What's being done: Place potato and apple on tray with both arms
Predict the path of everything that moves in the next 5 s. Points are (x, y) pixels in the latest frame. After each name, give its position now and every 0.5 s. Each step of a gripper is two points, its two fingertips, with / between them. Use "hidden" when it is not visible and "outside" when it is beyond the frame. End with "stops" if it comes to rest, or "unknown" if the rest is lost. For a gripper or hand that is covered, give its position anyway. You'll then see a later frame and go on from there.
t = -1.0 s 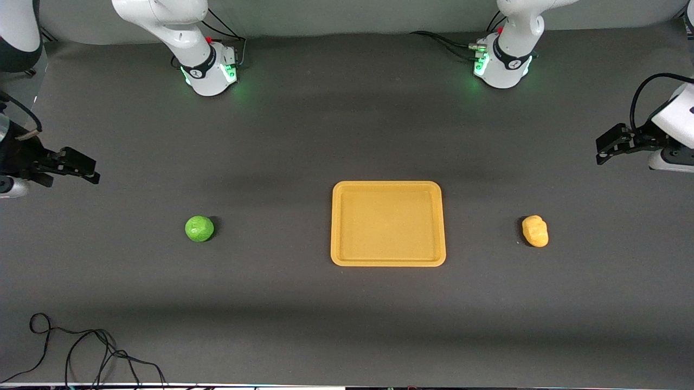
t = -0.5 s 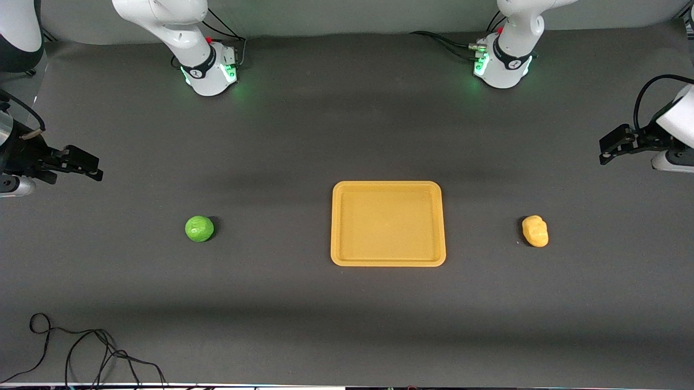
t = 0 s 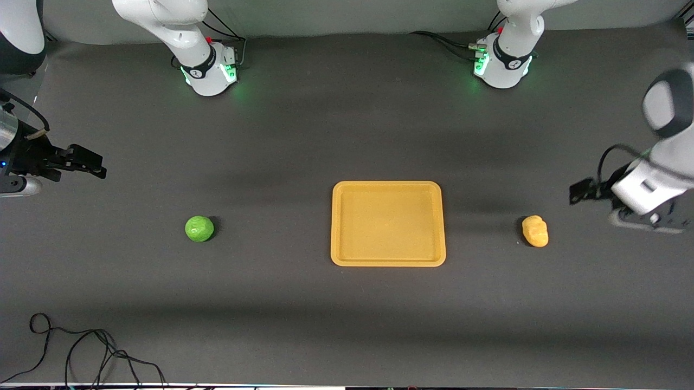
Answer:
green apple: (198, 229) (198, 229) (198, 229) (198, 229) (198, 229) (198, 229) (198, 229) (205, 228) (212, 230) (286, 222) (369, 210)
yellow potato: (535, 231) (535, 231) (535, 231) (533, 230) (517, 222) (454, 216) hidden hidden hidden (423, 212) (423, 212)
robot's left gripper: (574, 199)/(614, 203) (531, 233)/(561, 236) (525, 233)/(553, 235) (526, 236)/(545, 237) (502, 222)/(524, 221) (422, 208)/(442, 206) (415, 215)/(434, 213) (414, 216)/(433, 214) (413, 222)/(442, 219) (480, 229)/(515, 228) (569, 203)/(611, 207)
robot's right gripper: (61, 177)/(103, 174) (63, 176)/(105, 175) (60, 177)/(102, 176) (78, 178)/(120, 174) (114, 195)/(151, 191) (160, 214)/(191, 210) (180, 223)/(208, 220) (195, 227)/(216, 227) (199, 228)/(222, 229) (278, 216)/(302, 218) (355, 206)/(376, 211)

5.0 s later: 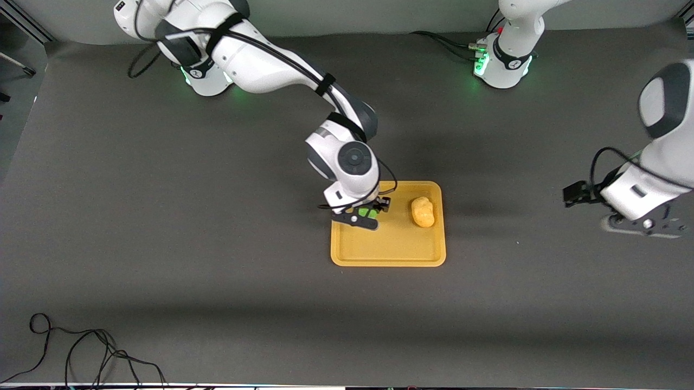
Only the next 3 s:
robot's left gripper: (568, 204)/(610, 207) (586, 184)/(634, 186) (610, 166)/(661, 167) (613, 171)/(663, 171) (602, 178)/(649, 179) (598, 179)/(645, 182) (596, 179)/(643, 182)
robot's right gripper: (354, 206)/(376, 211) (353, 217)/(374, 223) (354, 219)/(378, 225) (334, 224)/(365, 232) (221, 211)/(255, 220) (133, 193)/(171, 198) (87, 168)/(127, 169)

